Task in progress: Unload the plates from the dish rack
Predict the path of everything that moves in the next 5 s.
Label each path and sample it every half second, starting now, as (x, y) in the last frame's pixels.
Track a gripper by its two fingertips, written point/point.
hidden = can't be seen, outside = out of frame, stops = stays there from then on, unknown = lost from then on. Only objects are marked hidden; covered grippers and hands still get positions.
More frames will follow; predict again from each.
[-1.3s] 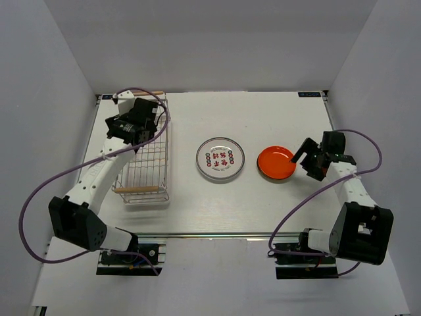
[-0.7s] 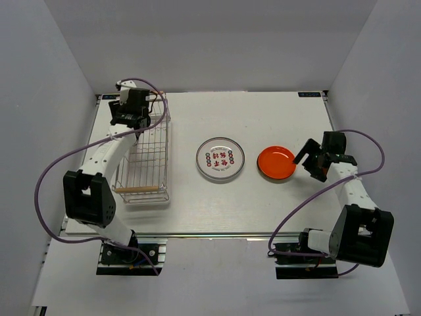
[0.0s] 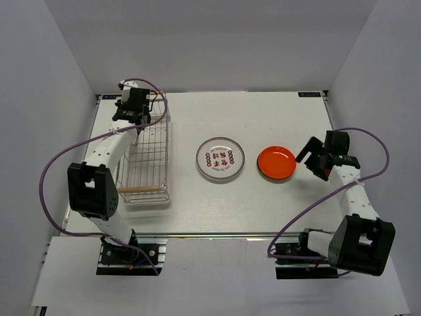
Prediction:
white plate with red characters: hidden hidden (176, 99) (211, 135) (215, 148) (215, 153) (217, 154) (221, 151) (224, 152) (225, 156) (221, 157)
robot's left gripper: (120, 122)/(122, 122) (116, 113)/(118, 113) (155, 103)/(156, 103) (194, 134)/(195, 134) (200, 144)/(201, 144) (193, 152)/(194, 152) (200, 148)/(201, 148) (188, 142)/(203, 142) (157, 132)/(177, 128) (155, 135)/(175, 131) (155, 137)/(175, 133)
robot's right gripper: (297, 160)/(314, 172) (297, 158)/(314, 170) (277, 145)/(290, 150) (253, 147)/(262, 144) (242, 148)/(253, 147) (242, 144)/(255, 144) (237, 152)/(240, 152) (241, 150)/(241, 150) (243, 153)/(243, 153) (233, 153)/(246, 159) (232, 155)/(248, 159)

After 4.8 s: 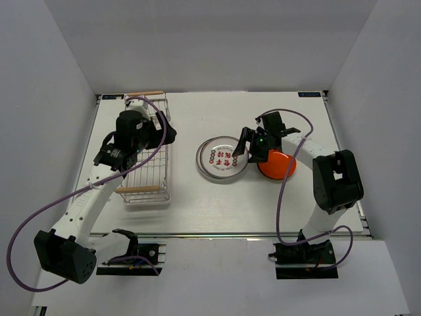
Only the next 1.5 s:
robot's left gripper: (155, 136)/(175, 132) (154, 139)/(175, 134) (135, 141)/(158, 135) (124, 141)/(147, 134)
robot's right gripper: (233, 155)/(248, 161) (228, 155)/(244, 158) (261, 138)/(282, 140) (294, 148)/(317, 155)

